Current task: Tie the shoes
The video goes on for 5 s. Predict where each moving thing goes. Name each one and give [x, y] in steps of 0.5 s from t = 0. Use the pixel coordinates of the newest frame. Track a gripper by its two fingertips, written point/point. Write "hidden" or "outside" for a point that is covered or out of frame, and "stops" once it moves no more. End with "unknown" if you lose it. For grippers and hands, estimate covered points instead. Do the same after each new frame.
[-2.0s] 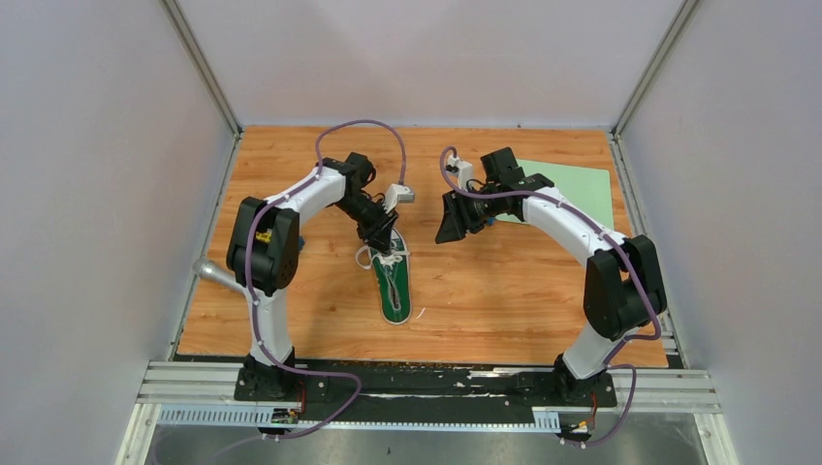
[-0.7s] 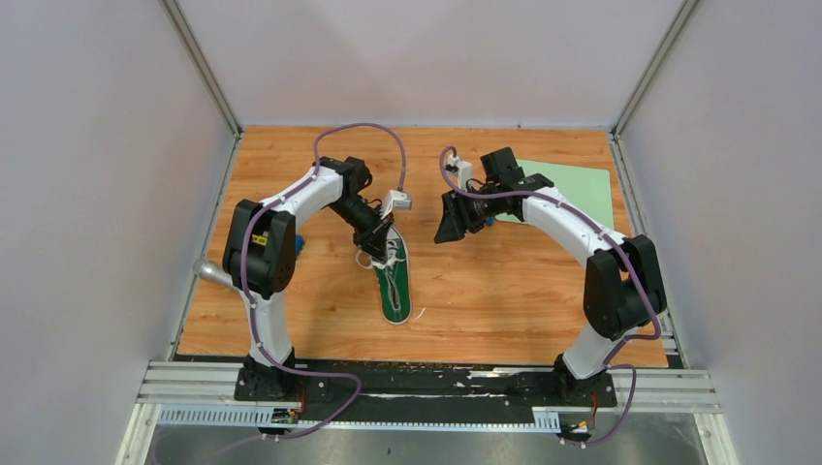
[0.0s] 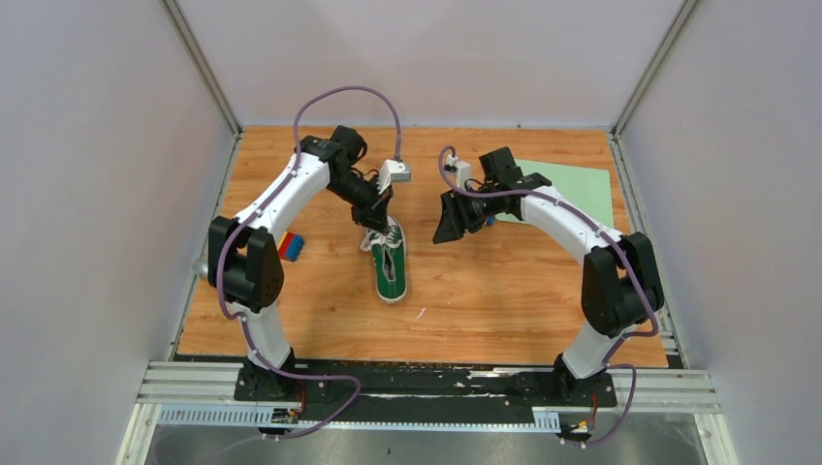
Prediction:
green sneaker with white laces: [389, 259] [389, 270] [389, 270] [389, 270] [389, 270] [389, 270] [390, 268] [390, 266] [398, 268] stops
robot's left gripper: [389, 233]/[389, 233] [370, 237]/[371, 237] [324, 210]/[345, 214] [333, 243]/[349, 239] [338, 248]/[352, 244] [346, 246]/[354, 243] [373, 251]/[381, 249] [381, 242]/[388, 240] [386, 244]/[393, 246] [376, 229]/[382, 234] [396, 249]/[401, 253]
robot's right gripper: [434, 241]/[444, 236] [410, 232]/[415, 227] [377, 254]/[380, 242] [378, 251]/[380, 242] [374, 257]/[375, 248] [377, 248]/[377, 246] [385, 243]/[386, 242] [391, 241]/[392, 240] [392, 239]/[393, 238] stops

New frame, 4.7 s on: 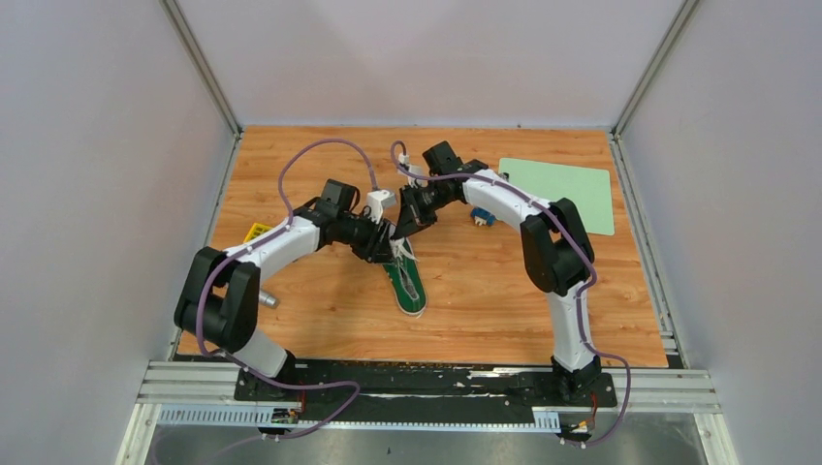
robot's left gripper: [389, 256]/[395, 261] [400, 251]/[400, 251] [396, 253]/[396, 253] [395, 252]/[395, 252] [394, 256]/[394, 256] [396, 258]/[396, 258] [395, 259]/[395, 259] [395, 259]/[395, 259] [393, 260]/[393, 260] [388, 262]/[388, 262] [382, 237]/[384, 237]
robot's right gripper: [397, 237]/[397, 237] [397, 233]/[409, 233] [409, 251]/[415, 246] [405, 260]/[405, 260] [405, 239]/[406, 238] [394, 252]/[397, 250] [397, 247]/[401, 245] [396, 250]/[398, 248] [403, 247]/[403, 247] [412, 248]/[413, 248] [418, 256]/[418, 255]

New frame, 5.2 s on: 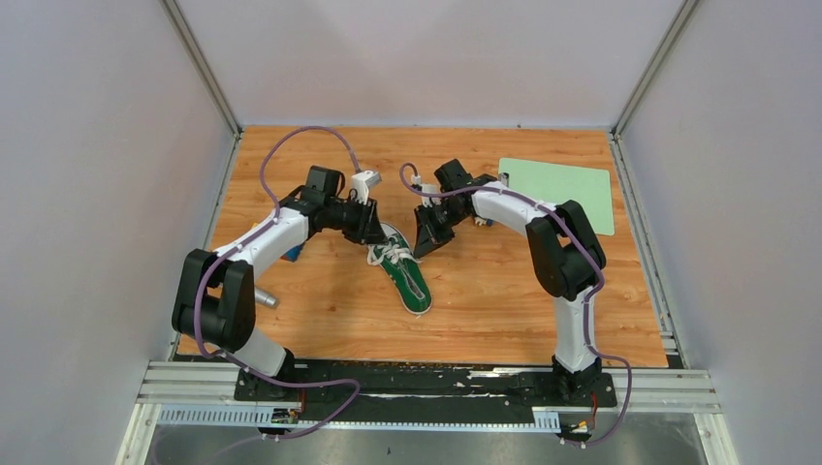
green sneaker with white laces: [405, 268] [405, 268] [405, 268] [405, 268] [405, 268] [405, 268] [405, 268] [395, 266] [380, 260] stops
robot's left gripper: [385, 240]/[388, 242] [389, 259]/[395, 261] [393, 262]/[393, 262] [393, 261]/[393, 261] [394, 259]/[394, 259] [393, 260]/[393, 260] [390, 263]/[390, 263] [384, 253]/[384, 253] [380, 263]/[380, 263] [363, 240]/[369, 252] [406, 254]/[409, 267]
robot's right gripper: [416, 255]/[418, 255] [407, 230]/[412, 227] [402, 248]/[406, 243] [396, 249]/[397, 247] [395, 251]/[396, 249] [398, 238]/[398, 238] [405, 221]/[406, 221] [412, 218]/[412, 218] [409, 213]/[409, 214] [398, 201]/[402, 205] [491, 159]/[502, 165]

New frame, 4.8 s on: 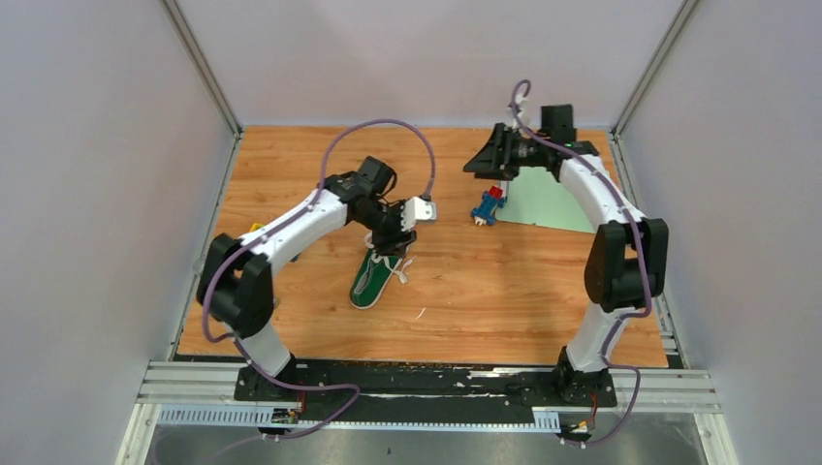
green sneaker with white laces: [380, 261] [380, 261] [380, 261] [380, 261] [380, 261] [380, 261] [386, 255] [400, 254] [401, 261] stops
robot's left gripper: [405, 240]/[405, 256] [402, 268]/[409, 280] [408, 275]/[408, 275] [351, 231]/[351, 231] [352, 264]/[352, 264] [360, 267]/[360, 267] [359, 255]/[359, 255] [366, 232]/[366, 232] [395, 201]/[395, 201] [388, 173]/[397, 175] [391, 202]/[397, 215]
robot's right gripper: [463, 170]/[472, 175] [503, 169]/[514, 177] [504, 173]/[515, 180] [432, 200]/[442, 201] [387, 241]/[398, 239] [384, 254]/[388, 254] [404, 222]/[404, 222] [408, 219]/[409, 219] [389, 225]/[389, 224] [341, 255]/[341, 247] [457, 202]/[462, 199]

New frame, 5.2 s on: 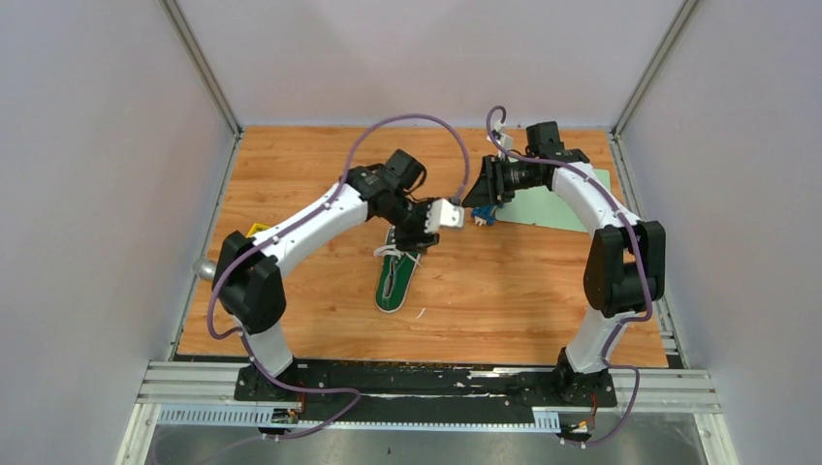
robot's left gripper: [427, 233]/[425, 250] [413, 255]/[409, 265] [416, 241]/[416, 241] [374, 222]/[374, 222] [375, 228]/[375, 228] [342, 215]/[342, 215] [317, 231]/[317, 231] [294, 243]/[294, 243] [323, 241]/[323, 241] [338, 233]/[338, 233] [335, 223]/[335, 223]
robot's right gripper: [463, 205]/[469, 204] [467, 204]/[474, 206] [445, 208]/[452, 207] [429, 219]/[445, 225] [418, 225]/[430, 233] [441, 216]/[442, 216] [467, 247]/[467, 247] [487, 240]/[488, 240] [469, 230]/[477, 230] [397, 232]/[399, 221] [368, 263]/[366, 251]

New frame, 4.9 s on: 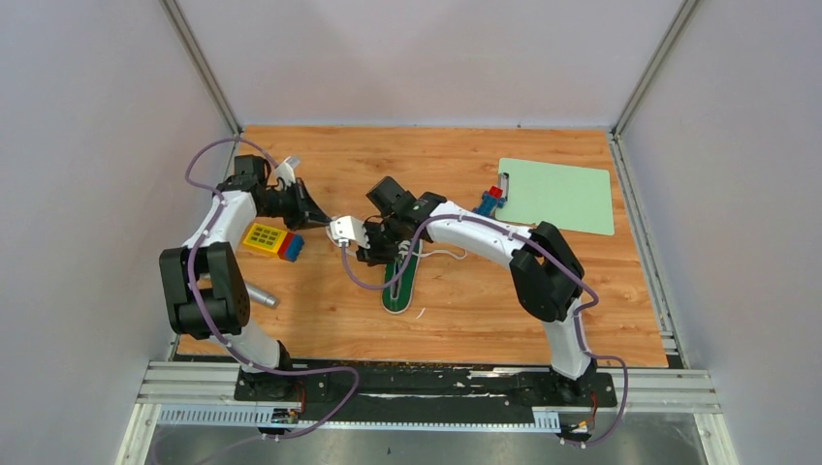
robot's left gripper: [333, 222]/[333, 222] [336, 223]/[336, 223] [324, 223]/[331, 221] [337, 241]/[344, 256] [375, 248]/[377, 266] [384, 253]/[384, 253] [389, 248]/[389, 248] [389, 249]/[389, 249] [387, 248]/[387, 248] stops
robot's right gripper: [371, 263]/[368, 252] [360, 265]/[357, 254] [362, 266]/[362, 265] [374, 253]/[374, 252] [381, 259]/[382, 258] [385, 256]/[385, 256] [394, 241]/[394, 237] [413, 256]/[411, 241] [395, 258]/[394, 240] [389, 254]/[389, 240] [391, 242]/[391, 241]

